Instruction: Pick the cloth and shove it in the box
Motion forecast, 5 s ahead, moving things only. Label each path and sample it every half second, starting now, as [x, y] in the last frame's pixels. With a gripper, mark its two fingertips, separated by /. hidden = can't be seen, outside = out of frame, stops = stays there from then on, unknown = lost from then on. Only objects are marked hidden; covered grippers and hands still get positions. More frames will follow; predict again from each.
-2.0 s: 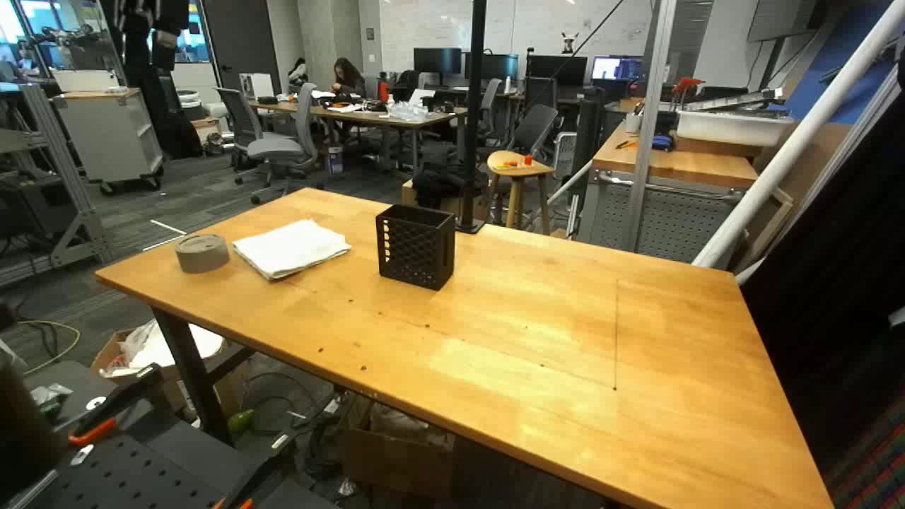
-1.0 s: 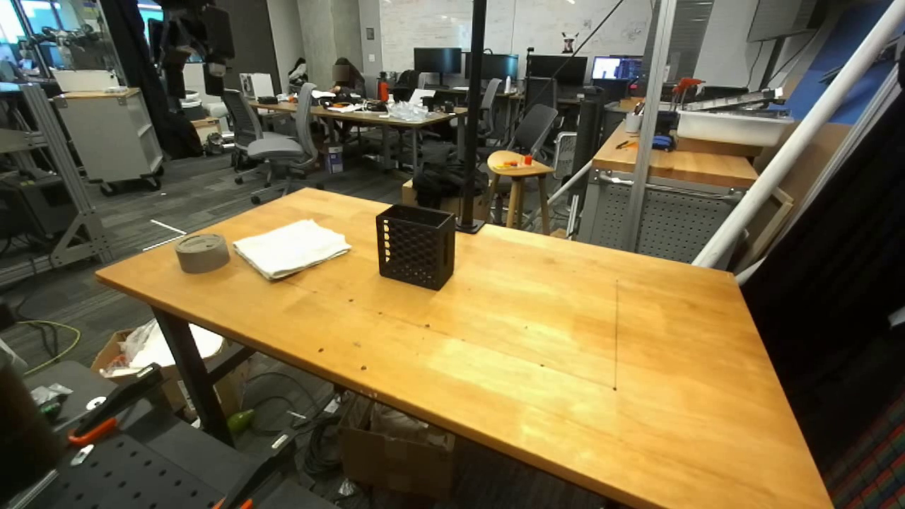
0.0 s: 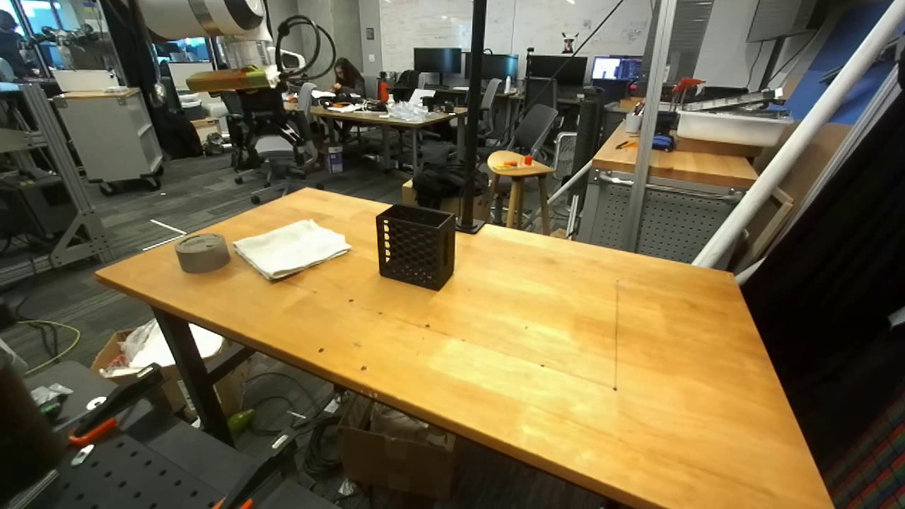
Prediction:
white cloth: [291, 249] [291, 249] [285, 249] [276, 249] [266, 245] [262, 218] [294, 187] [354, 160] [395, 160] [409, 183] [412, 205]
gripper: [300, 164]/[260, 168] [321, 207]/[280, 210] [314, 248]/[275, 248] [297, 260]/[267, 257] [268, 246]/[261, 245] [258, 214]/[253, 213] [295, 170]/[290, 169] [367, 141]/[361, 141] [408, 141]/[402, 141] [420, 178]/[415, 178] [418, 194]/[413, 193]

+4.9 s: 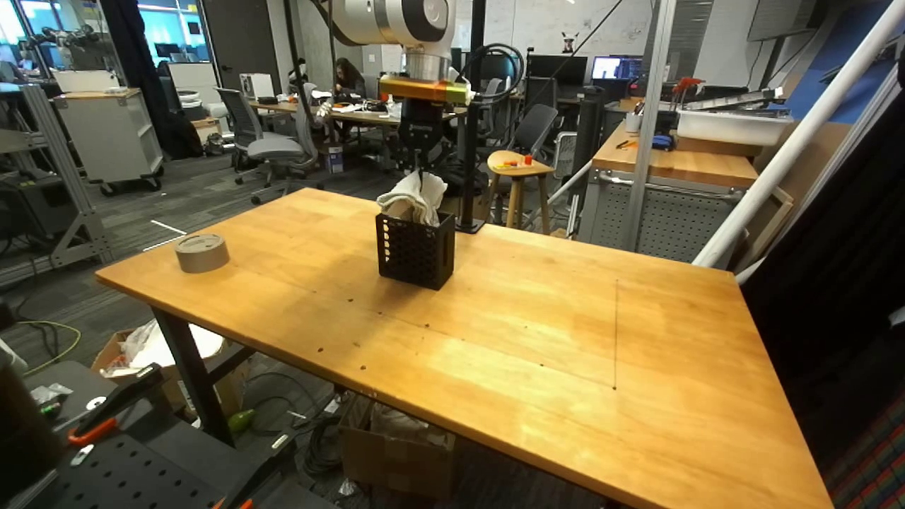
white cloth: [413, 204] [408, 217] [412, 226] [409, 236] [402, 237] [396, 234] [396, 228] [396, 223] [396, 223] [396, 221] [396, 215]
gripper: [420, 192]/[415, 191] [409, 207]/[404, 206] [413, 222]/[408, 221] [401, 236]/[396, 235] [396, 237]/[391, 235] [406, 223]/[377, 212] [415, 182]/[370, 169] [425, 175]/[380, 166] [439, 183]/[397, 177] [427, 192]/[408, 189] [408, 176]/[405, 176]

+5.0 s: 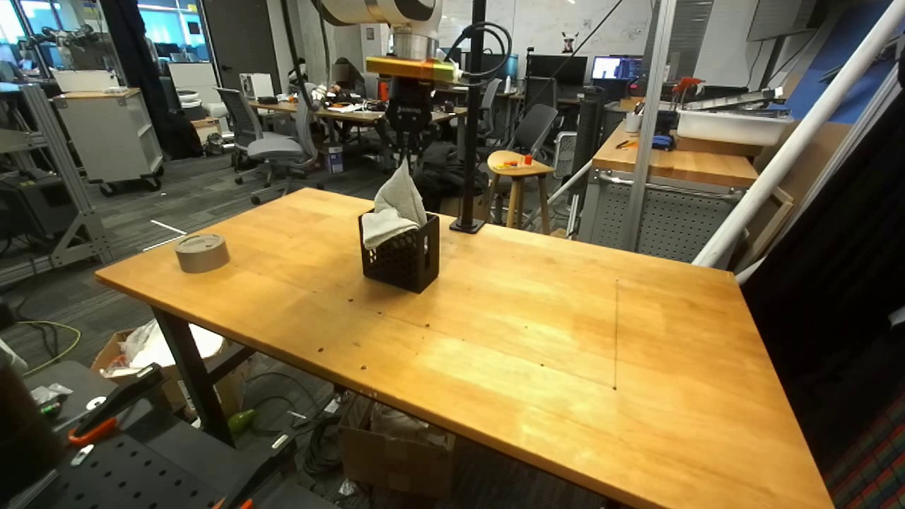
white cloth: [396, 215] [391, 219] [393, 232] [396, 235] [397, 240] stops
gripper: [408, 176]/[405, 176] [381, 189]/[377, 189] [394, 210]/[390, 210] [404, 212]/[400, 212] [405, 222]/[401, 222] [391, 247]/[388, 246] [386, 251]/[382, 250] [400, 236]/[383, 231] [406, 199]/[379, 193] [404, 151]/[372, 146] [397, 113]/[350, 108]

